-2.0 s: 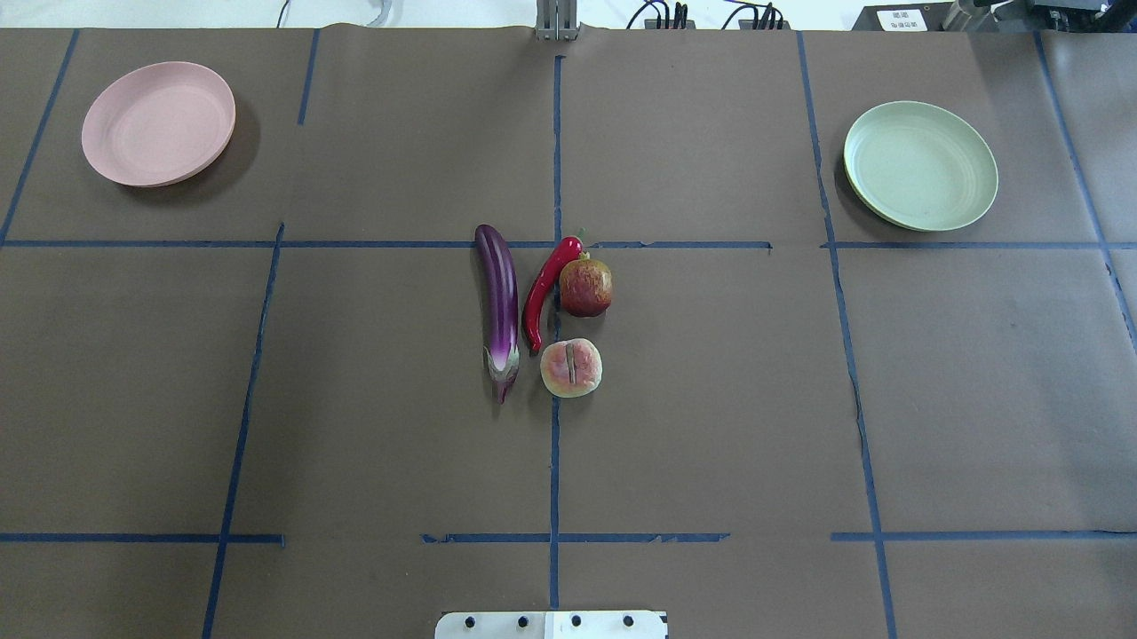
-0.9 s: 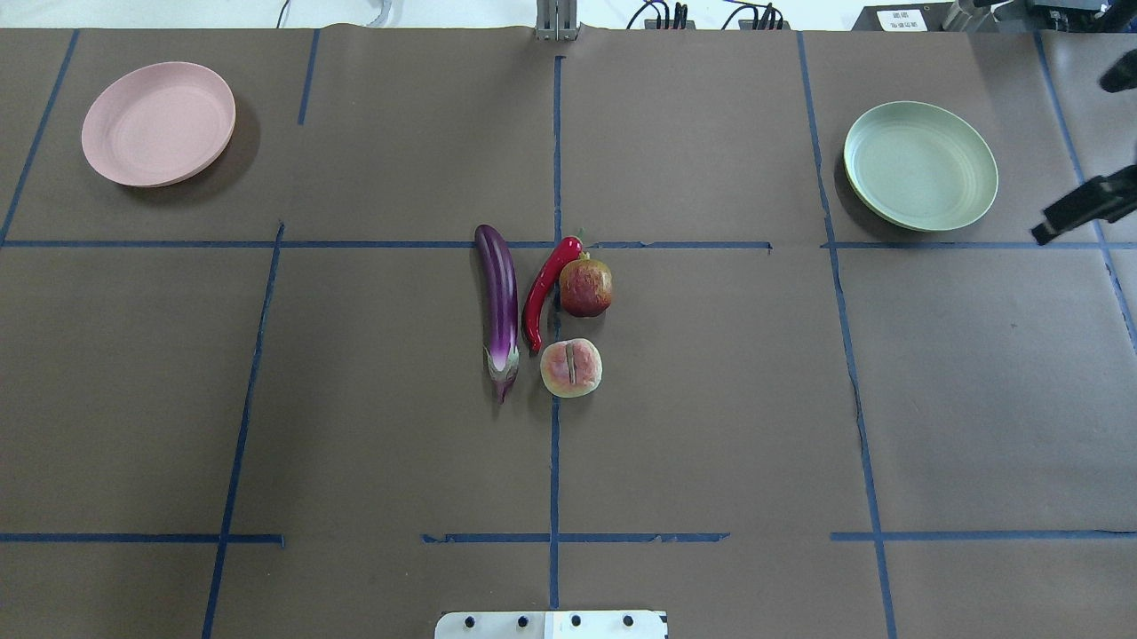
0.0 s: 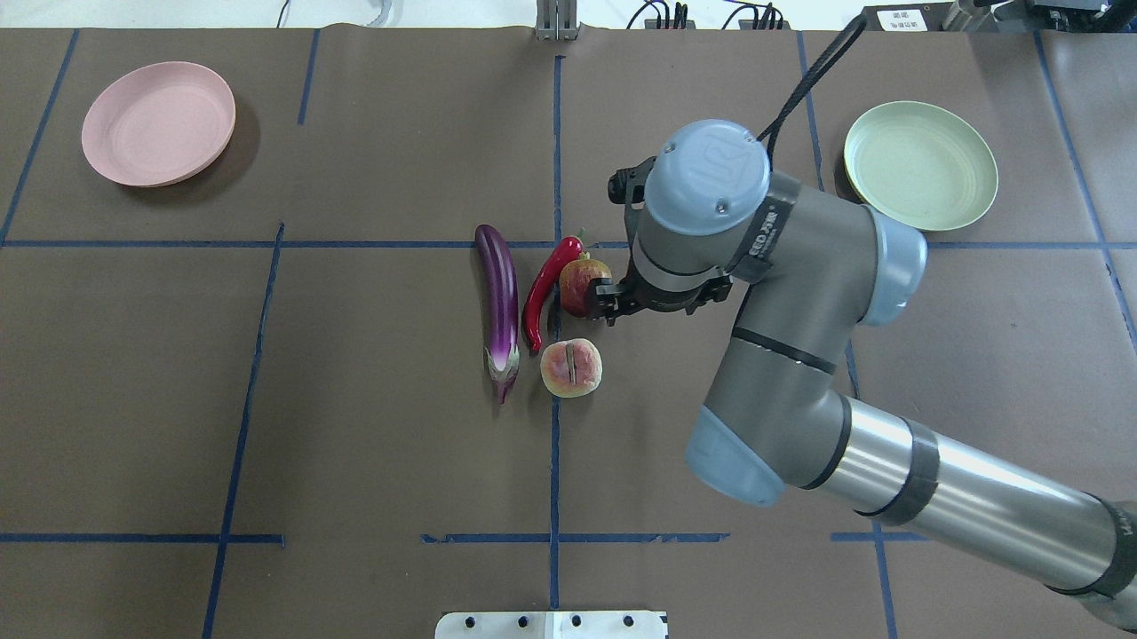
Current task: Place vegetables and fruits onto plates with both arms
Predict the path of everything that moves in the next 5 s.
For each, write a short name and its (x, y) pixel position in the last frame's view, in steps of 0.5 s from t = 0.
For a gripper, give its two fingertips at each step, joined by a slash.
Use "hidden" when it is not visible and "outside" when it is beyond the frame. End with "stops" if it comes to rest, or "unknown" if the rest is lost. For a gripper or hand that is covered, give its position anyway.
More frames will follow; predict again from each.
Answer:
pale pink peach: (570, 367) (570, 367) (570, 367) (570, 368) (567, 373) (575, 366) (655, 273) (810, 185) (910, 150) (941, 164) (945, 166)
robot's right gripper: (614, 318)/(686, 308) (550, 345)/(620, 333) (533, 353)/(600, 341) (539, 361)/(603, 347) (542, 362)/(590, 352) (556, 350)/(607, 340) (637, 242)/(690, 231) (791, 160)/(839, 141) (878, 157)/(918, 138) (905, 178)/(945, 159) (946, 150)/(1000, 129)

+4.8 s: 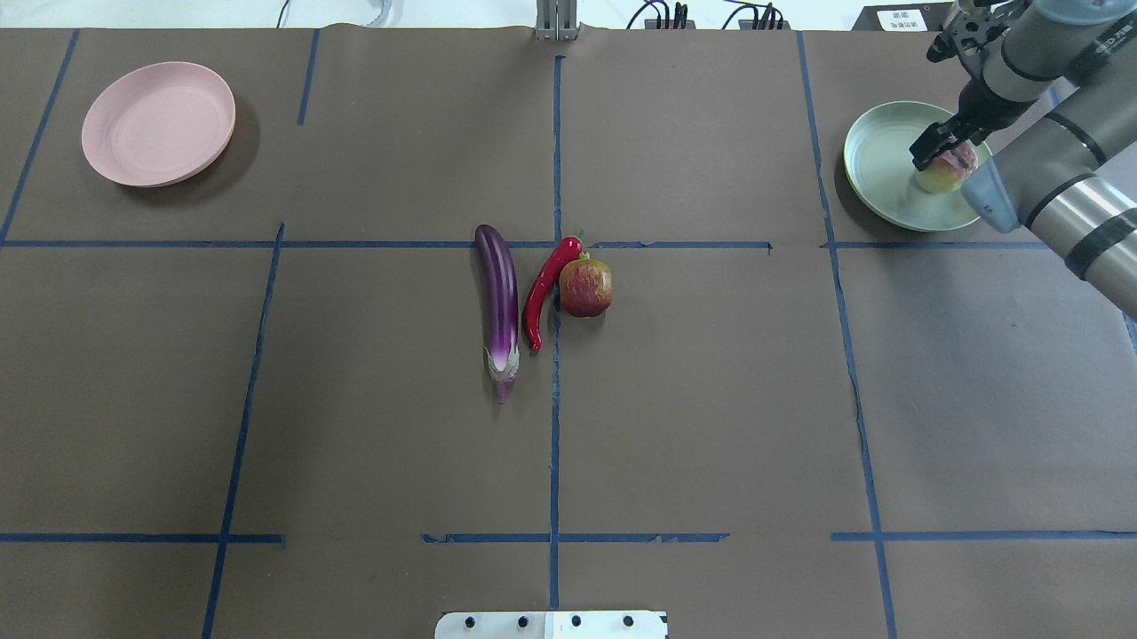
purple eggplant: (499, 309) (499, 309) (499, 309) (499, 309) (499, 309) (499, 309) (497, 309) (492, 297) (409, 215) (208, 130) (127, 107)
robot's left gripper: outside outside outside/(13, 204) (175, 250)/(247, 262) (374, 314)/(444, 313) (456, 342)/(520, 336) (482, 358)/(513, 355) (486, 352)/(512, 349) (394, 259)/(414, 251) (203, 155)/(224, 147) (113, 160)/(134, 156)
robot's right gripper: (917, 169)/(968, 145) (992, 141)/(1047, 119) outside outside outside stops

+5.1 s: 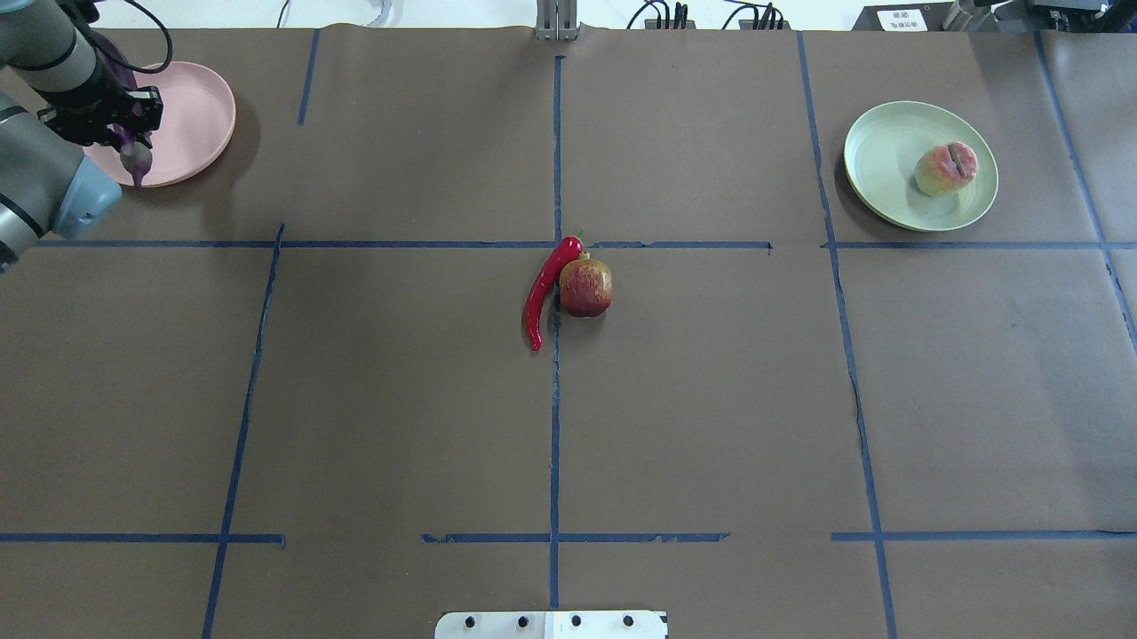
red pomegranate: (586, 286) (586, 286) (586, 286) (586, 286) (586, 286) (586, 286) (586, 286) (586, 286) (586, 281) (613, 243) (701, 184)
robot's left gripper: (112, 162)/(134, 159) (90, 162)/(145, 157) (39, 132)/(105, 130) (14, 156)/(84, 155) (6, 168)/(77, 169) (17, 176)/(87, 177) (24, 182)/(94, 183) stops
robot's right gripper: outside outside outside (1030, 224)/(1092, 212) (792, 244)/(861, 237) (623, 269)/(692, 265) (563, 278)/(632, 272) (552, 288)/(616, 280) (557, 302)/(616, 290) (579, 263)/(629, 249) (710, 167)/(757, 144)

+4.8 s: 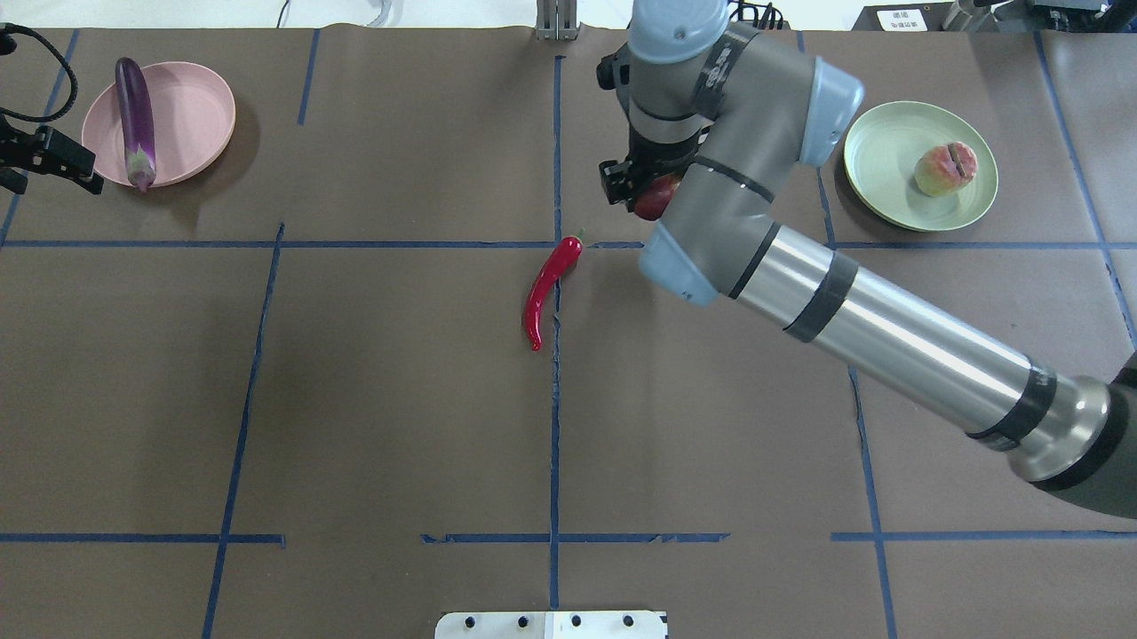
red pomegranate: (657, 192) (750, 175) (843, 158) (897, 148) (894, 149) stops
red chili pepper: (545, 291) (545, 291) (545, 291) (545, 291) (545, 291) (545, 291) (545, 291) (545, 291) (545, 285) (542, 257) (429, 159)
robot's left gripper: (27, 187)/(97, 188) (28, 187)/(98, 188) (29, 187)/(99, 188) (37, 185)/(106, 187) (156, 207)/(222, 214) (321, 250)/(384, 258) (451, 264)/(514, 270) (512, 266)/(573, 272) (531, 276)/(580, 282) (533, 251)/(549, 252) (421, 157)/(438, 155)
robot's right gripper: (626, 212)/(676, 195) (817, 149)/(858, 120) (878, 168)/(911, 142) (868, 161)/(915, 135) (950, 106)/(1011, 90) (1112, 184)/outside outside outside outside stops

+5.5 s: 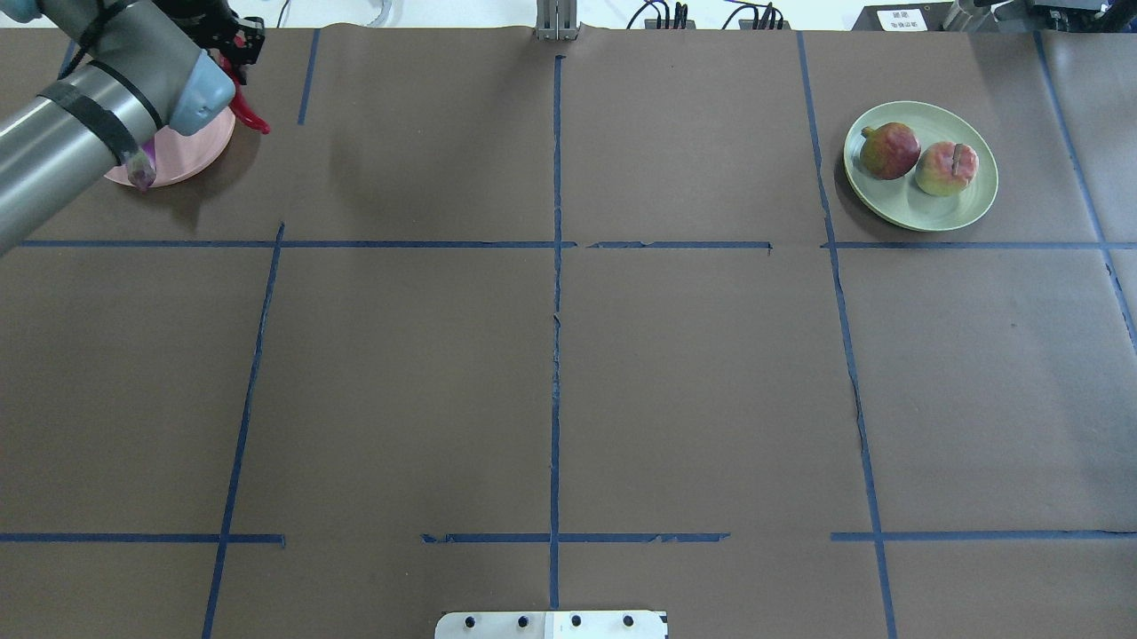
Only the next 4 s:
red chili pepper: (236, 85) (173, 104) (187, 119) stops
robot's left gripper: (224, 86)/(242, 85) (151, 100)/(172, 100) (113, 105)/(166, 111) outside/(36, 119) outside outside outside stops

